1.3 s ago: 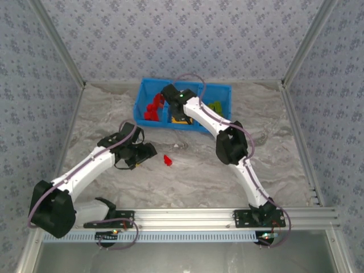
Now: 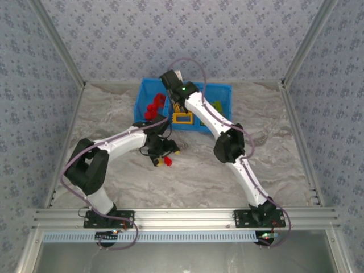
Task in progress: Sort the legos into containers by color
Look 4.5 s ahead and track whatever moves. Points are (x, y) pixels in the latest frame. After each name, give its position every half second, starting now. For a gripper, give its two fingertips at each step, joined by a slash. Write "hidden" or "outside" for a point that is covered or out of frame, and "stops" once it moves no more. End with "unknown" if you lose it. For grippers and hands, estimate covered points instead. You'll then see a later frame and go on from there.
small red lego brick: (167, 160) (167, 160) (160, 139) (159, 116) (159, 107) (159, 109) stops
robot's left gripper: (163, 163)/(175, 155) (165, 163)/(170, 160) (150, 133)/(153, 131) (149, 102)/(152, 101) (156, 108)/(159, 107) (153, 112)/(160, 109) (132, 99)/(150, 89) (89, 145)/(111, 137) (95, 149)/(116, 146) (99, 133)/(118, 129)
robot's right gripper: (176, 94)/(189, 90) (186, 93)/(202, 90) (208, 127)/(223, 127) (205, 133)/(219, 132) (198, 133)/(212, 132) (197, 133)/(211, 132) (222, 120)/(244, 122) (251, 141)/(275, 145) (252, 145)/(273, 149) (246, 132)/(266, 135)

